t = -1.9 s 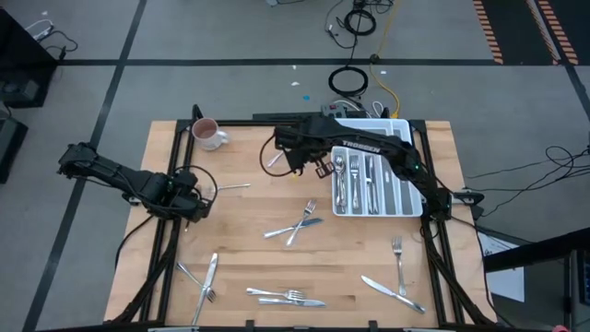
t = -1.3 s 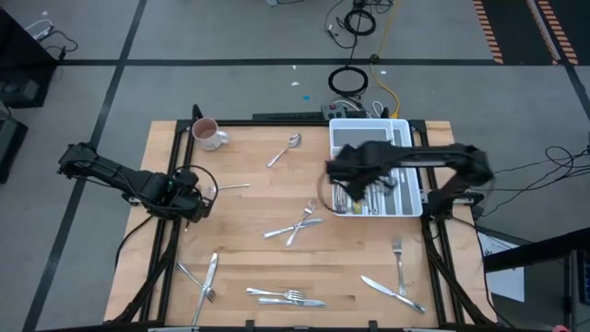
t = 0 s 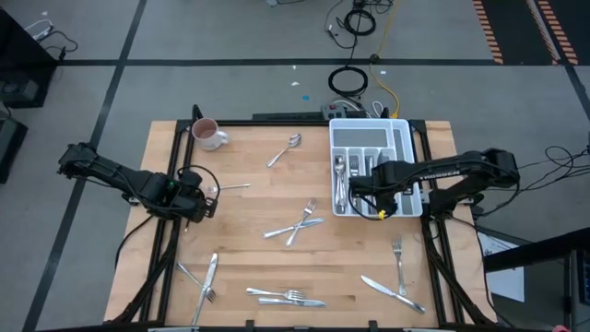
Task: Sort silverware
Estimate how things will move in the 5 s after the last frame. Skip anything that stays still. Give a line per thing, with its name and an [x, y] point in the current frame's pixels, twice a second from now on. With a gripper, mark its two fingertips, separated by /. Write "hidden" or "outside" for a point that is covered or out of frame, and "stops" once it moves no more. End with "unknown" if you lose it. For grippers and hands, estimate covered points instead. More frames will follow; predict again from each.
silver dinner fork: [301, 222] [301, 222] [301, 222] [301, 222] [301, 222] [301, 222] [301, 222] [301, 222] [300, 217] [305, 199] [340, 185]
robot's right gripper: [379, 189]/[379, 189] [374, 190]/[374, 190] [371, 192]/[371, 192] [349, 169]/[348, 167] [307, 217]/[299, 205] [307, 228]/[297, 221] [303, 221]/[293, 214] [305, 218]/[301, 216] [302, 212]/[302, 212] [308, 192]/[308, 192] [361, 174]/[361, 174]

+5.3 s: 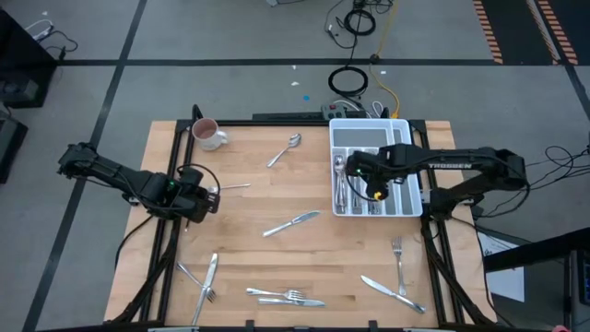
robot's left gripper: [208, 192]/[208, 193] [210, 193]/[211, 193] [210, 194]/[210, 194] [221, 221]/[222, 222] [218, 256]/[219, 256] [201, 293]/[201, 293] [220, 282]/[221, 283] [215, 269]/[219, 270] [203, 277]/[215, 279] [201, 282]/[212, 285] [202, 280]/[213, 284]
robot's right gripper: [367, 171]/[367, 171] [357, 175]/[357, 175] [356, 181]/[356, 181] [359, 181]/[351, 177] [335, 171]/[331, 161] [304, 194]/[300, 183] [301, 200]/[299, 190] stops

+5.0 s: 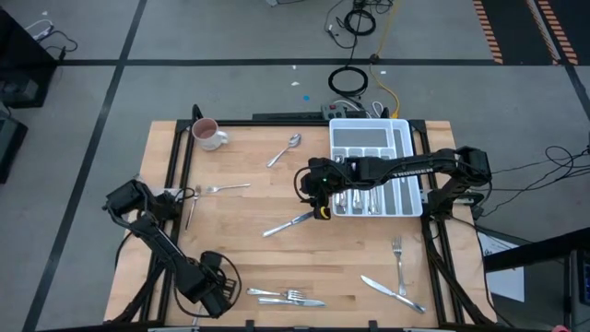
silver table knife: [205, 289] [209, 290] [217, 279] [241, 243] [265, 208] [303, 179] [337, 168] [362, 167] [369, 175] [370, 180] [371, 182]
robot's left gripper: [203, 280]/[213, 283] [210, 281]/[213, 282] [205, 274]/[205, 274] [206, 263]/[206, 263] [256, 213]/[256, 213] [306, 161]/[306, 161] [342, 157]/[342, 157] [370, 157]/[370, 157] [372, 165]/[372, 165] [373, 169]/[373, 169] [376, 179]/[376, 179]
robot's right gripper: [300, 201]/[299, 190] [300, 202]/[299, 192] [300, 204]/[300, 194] [303, 201]/[303, 191] [345, 169]/[348, 158] [368, 152]/[371, 142] [363, 152]/[366, 142] stops

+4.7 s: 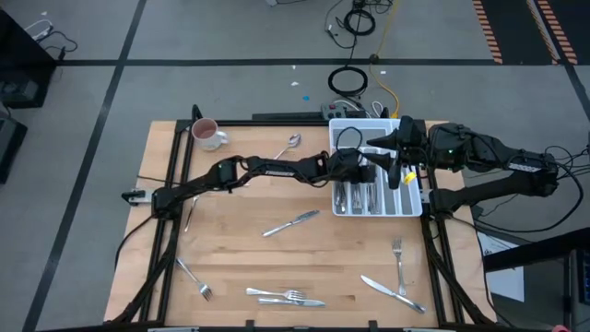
robot's left gripper: [377, 176]/[377, 176] [374, 180]/[375, 180] [374, 183]/[379, 183] [387, 177]/[390, 178] [283, 160]/[289, 166] [223, 188]/[230, 190] [194, 203]/[201, 204] [191, 203]/[191, 203] [188, 208]/[188, 208] [187, 216]/[187, 216] [245, 221]/[245, 221]
robot's right gripper: [363, 154]/[366, 143] [363, 154]/[366, 143] [363, 155]/[366, 145] [377, 149]/[380, 138] [391, 144]/[393, 133] [385, 150]/[387, 139] [380, 150]/[382, 139] [369, 153]/[372, 143] stops

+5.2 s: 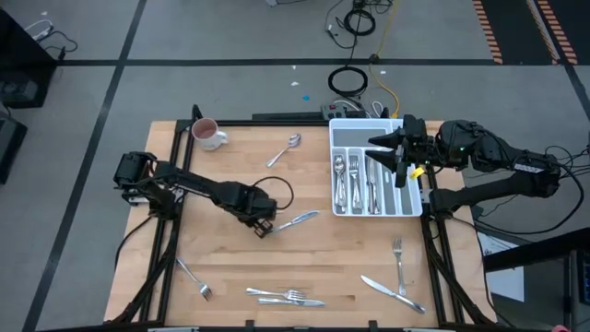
small silver fork: hidden hidden hidden [262, 211] [263, 207] hidden hidden hidden hidden [306, 152] [306, 152]
robot's left gripper: [253, 219]/[253, 219] [255, 212]/[255, 218] [258, 204]/[258, 217] [256, 207]/[255, 219] [254, 214]/[254, 215] [267, 201]/[267, 201] [304, 163]/[304, 163] [309, 163]/[309, 163] [284, 176]/[284, 176] [247, 161]/[247, 161] [244, 183]/[244, 183]
robot's right gripper: [366, 151]/[368, 141] [366, 153]/[368, 142] [366, 153]/[368, 142] [366, 154]/[368, 143] [366, 154]/[368, 143] [368, 153]/[370, 142] [372, 151]/[374, 141] [372, 151]/[374, 141] [361, 137]/[367, 128] [309, 153]/[311, 145] [307, 155]/[305, 148]

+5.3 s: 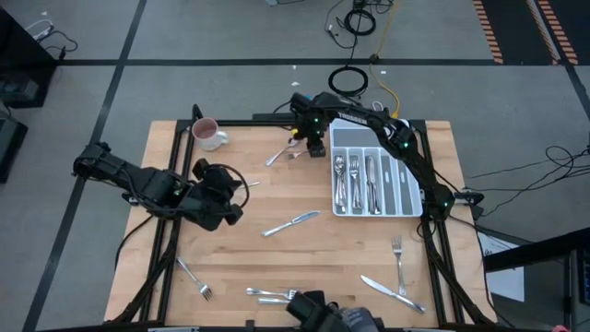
small silver fork: [306, 152] [306, 152] [308, 149] [314, 119] [325, 106] [349, 139] [356, 171] [355, 178] stops
robot's left gripper: [242, 182]/[242, 182] [239, 181]/[239, 181] [238, 181]/[238, 181] [238, 177]/[238, 177] [235, 171]/[235, 171] [231, 164]/[231, 164] [231, 164]/[231, 164] [231, 164]/[231, 164] [231, 165]/[231, 165] [231, 166]/[231, 166] [231, 169]/[232, 170]
robot's right gripper: [309, 151]/[308, 144] [310, 152]/[310, 147] [313, 152]/[313, 152] [309, 144]/[309, 144] [327, 120]/[327, 120] [354, 155]/[354, 155] [358, 181]/[358, 181] [357, 191]/[357, 191] [351, 191]/[356, 191] [337, 171]/[345, 171] [309, 134]/[316, 131]

